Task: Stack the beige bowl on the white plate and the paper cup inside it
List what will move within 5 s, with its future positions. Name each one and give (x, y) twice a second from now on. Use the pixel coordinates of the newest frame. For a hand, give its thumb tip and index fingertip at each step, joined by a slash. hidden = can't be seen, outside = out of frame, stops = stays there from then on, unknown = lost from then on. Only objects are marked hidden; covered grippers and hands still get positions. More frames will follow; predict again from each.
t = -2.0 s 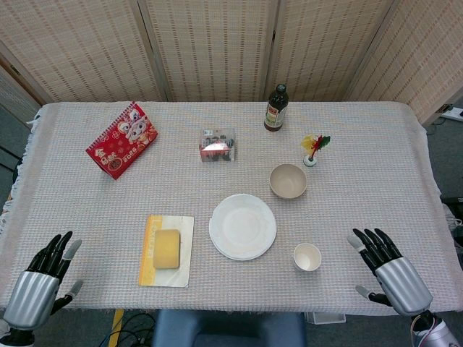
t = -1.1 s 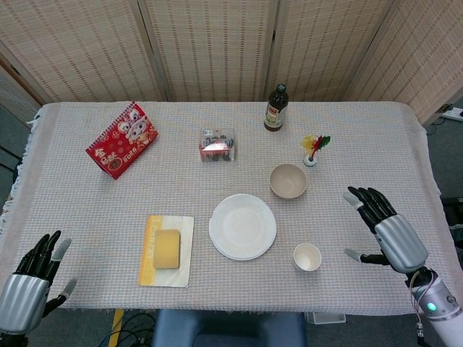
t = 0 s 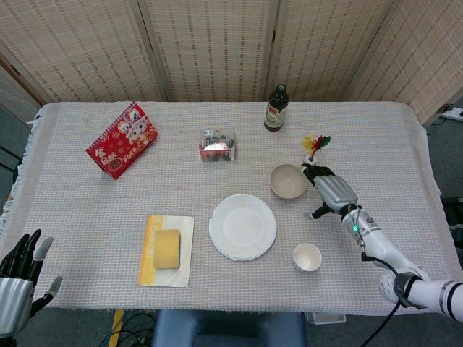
beige bowl: (288, 181) (288, 181) (288, 181) (288, 181) (288, 181) (284, 180) (262, 198) (249, 213) (246, 222) (249, 224) (250, 224)
left robot hand: (60, 278)/(51, 239) (58, 275)/(49, 236) (49, 275)/(37, 235) (48, 275)/(34, 235) (48, 277)/(35, 236) (53, 276)/(42, 235) (54, 276)/(44, 236) (48, 278)/(34, 238) (44, 280)/(27, 240) (41, 279)/(24, 239) (44, 278)/(28, 238)
right robot hand: (305, 215)/(299, 167) (296, 207)/(289, 161) (285, 202)/(278, 159) (284, 200)/(278, 158) (281, 200)/(278, 160) (279, 197)/(276, 153) (262, 216)/(252, 171) (249, 231)/(235, 187) (246, 241)/(230, 197) (249, 243)/(232, 198) (265, 248)/(243, 200)

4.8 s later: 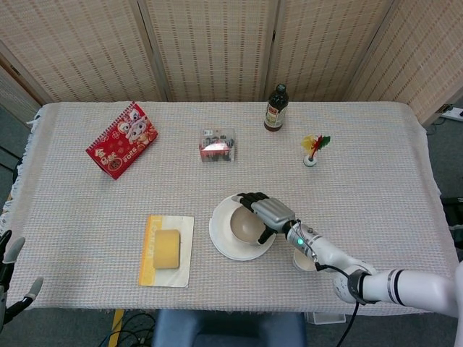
white paper cup: (307, 257) (307, 257) (307, 257) (307, 257) (307, 257) (307, 257) (305, 254) (288, 237) (264, 225) (253, 221) (252, 220)
left robot hand: (41, 278)/(23, 239) (50, 277)/(36, 237) (56, 276)/(45, 236) (56, 276)/(46, 237) (54, 277)/(43, 237) (52, 277)/(39, 238) (49, 277)/(36, 238) (50, 277)/(38, 237) (47, 278)/(33, 238) (43, 279)/(26, 239) (41, 279)/(25, 239)
right robot hand: (252, 244)/(232, 197) (284, 254)/(259, 203) (310, 267)/(281, 217) (320, 280)/(289, 233) (318, 280)/(290, 239) (316, 277)/(291, 242) (312, 270)/(293, 241) (295, 252)/(277, 223) (272, 240)/(255, 211) (259, 235)/(243, 207) (258, 234)/(242, 207)

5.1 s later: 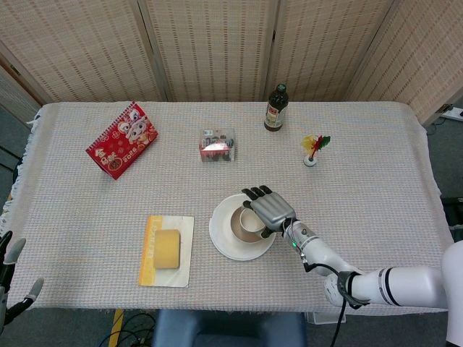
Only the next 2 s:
left robot hand: (41, 279)/(25, 239) (39, 280)/(22, 240) (42, 278)/(25, 239) (58, 277)/(48, 237) (58, 276)/(48, 236)
right robot hand: (258, 234)/(242, 207) (262, 242)/(239, 198) (285, 236)/(264, 186) (329, 241)/(318, 189) (357, 263)/(354, 215)

